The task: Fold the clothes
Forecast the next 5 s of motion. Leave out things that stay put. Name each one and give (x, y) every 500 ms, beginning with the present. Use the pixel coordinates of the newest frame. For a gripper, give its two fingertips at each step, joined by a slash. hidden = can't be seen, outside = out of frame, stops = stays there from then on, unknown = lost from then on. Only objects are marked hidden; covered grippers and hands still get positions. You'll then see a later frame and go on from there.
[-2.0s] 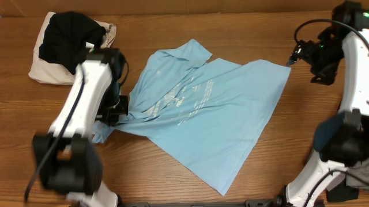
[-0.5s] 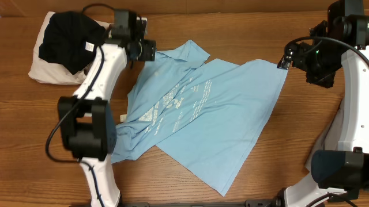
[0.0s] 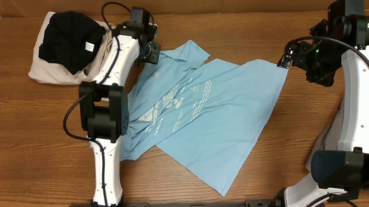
light blue t-shirt: (204, 112) (204, 112) (200, 106) (197, 100) (195, 97) stops
robot's left gripper: (143, 56)/(156, 58) (147, 60)/(153, 61) (141, 24)/(141, 24) (105, 20)/(132, 21) (91, 18)/(125, 17) (109, 25)/(143, 27) (111, 28)/(145, 30) (113, 35)/(146, 37) stops
robot's right gripper: (278, 66)/(306, 78) (278, 65)/(306, 77) (277, 66)/(304, 77) (274, 67)/(301, 78) (284, 67)/(313, 83) (277, 69)/(304, 86) (266, 76)/(287, 90) (265, 80)/(285, 92) (265, 82)/(283, 92) (267, 81)/(280, 89) (266, 82)/(279, 91)

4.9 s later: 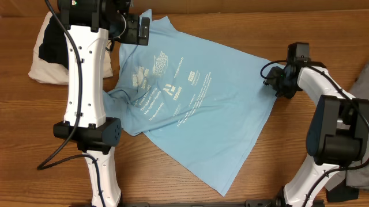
light blue t-shirt: (195, 97) (195, 97) (195, 97) (196, 96) (197, 95) (199, 94) (211, 86) (217, 82) stops
robot's left gripper: (114, 36)/(146, 38) (114, 36)/(146, 38) (114, 36)/(146, 38) (114, 36)/(146, 38) (114, 36)/(146, 38) (114, 36)/(146, 38) (114, 33)/(147, 35) (115, 27)/(147, 29) (114, 35)/(146, 37) (97, 30)/(135, 31) (100, 55)/(137, 57)
robot's right gripper: (267, 82)/(280, 90) (253, 76)/(267, 83) (251, 79)/(265, 85) (252, 73)/(266, 79) (254, 67)/(266, 73) (255, 66)/(267, 71) (281, 56)/(291, 63) (278, 56)/(299, 68) (264, 44)/(285, 61) (254, 51)/(280, 67) (275, 78)/(309, 96)

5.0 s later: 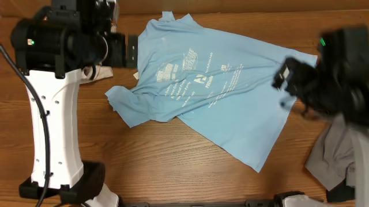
robot's left gripper: (100, 55)/(137, 57) (113, 90)/(144, 91) (103, 97)/(130, 100) (107, 107)/(130, 114) (120, 120)/(120, 120) (125, 126)/(125, 126) (145, 126)/(145, 126) (139, 119)/(139, 119) (134, 108)/(134, 108) (134, 107)/(134, 107) (133, 104)/(133, 104)
robot's right gripper: (275, 78)/(309, 96) (262, 127)/(290, 144) (248, 142)/(273, 158) (247, 140)/(272, 156) (248, 145)/(272, 161) (252, 153)/(273, 170) (247, 170)/(265, 187) (246, 172)/(259, 186) (242, 165)/(258, 182) (249, 160)/(261, 171) (257, 163)/(257, 163)

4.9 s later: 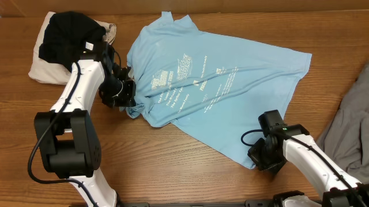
light blue t-shirt: (216, 84) (219, 79) (219, 76) (214, 78) (210, 81) stops
robot's left gripper: (134, 105)/(134, 105) (124, 76)/(124, 76) (112, 68)/(112, 68) (116, 65)/(116, 65) (130, 62)/(130, 62) (145, 59)/(147, 59) (144, 57)/(144, 57) (128, 65)/(153, 69) (123, 14)/(153, 20) (139, 4)/(166, 8) (147, 34)/(169, 37)
robot's right gripper: (256, 165)/(257, 165) (280, 129)/(280, 130) (301, 137)/(301, 137) (299, 131)/(299, 131) (291, 114)/(291, 114) (285, 110)/(285, 110) (286, 108)/(286, 108) (281, 107)/(295, 117) (307, 51)/(331, 66) (297, 51)/(323, 64) (295, 54)/(321, 67)

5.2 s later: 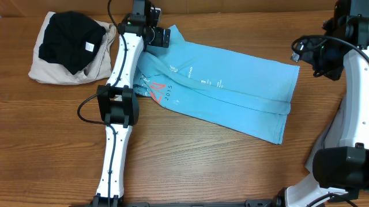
light blue t-shirt: (209, 81) (209, 81) (209, 82) (210, 83) (210, 84) (210, 85) (210, 84) (211, 83) (209, 89) (206, 97) (205, 99)
robot's left gripper: (146, 36)/(168, 38) (147, 27)/(168, 29) (154, 33)/(157, 33) (154, 34)/(155, 35) (152, 29)/(152, 29) (150, 31)/(153, 31) (151, 31)/(151, 31) (148, 29)/(148, 29) (138, 54)/(138, 54) (134, 66)/(134, 66) (128, 76)/(143, 78)
robot's right gripper: (292, 58)/(318, 70) (290, 60)/(316, 72) (291, 59)/(316, 71) (288, 51)/(308, 61) (281, 65)/(298, 74) (289, 67)/(295, 71) (294, 70)/(294, 70) (298, 71)/(298, 71) (301, 78)/(302, 78) (288, 116)/(288, 117) (279, 111)/(296, 123)

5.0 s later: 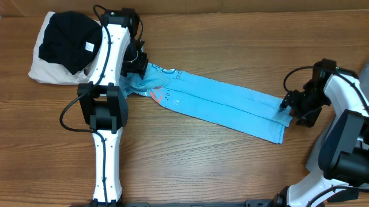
light blue t-shirt: (205, 99) (202, 97) (203, 96) (213, 95) (213, 94) (204, 93) (202, 94) (199, 93) stops
robot's left gripper: (128, 76)/(143, 78) (114, 43)/(138, 44) (89, 32)/(121, 30) (90, 34)/(122, 32) (90, 34)/(122, 32) (89, 34)/(122, 32) (89, 34)/(122, 32) (113, 43)/(140, 43) (151, 40)/(173, 47) (159, 60)/(177, 66) (168, 55)/(169, 55)
robot's right gripper: (279, 111)/(296, 123) (277, 122)/(289, 130) (278, 123)/(280, 124) (294, 114)/(294, 114) (299, 95)/(300, 95) (244, 87)/(244, 87) (218, 88)/(219, 88) (215, 87)/(239, 94) (228, 85)/(253, 93) (230, 86)/(255, 93) (231, 85)/(256, 92)

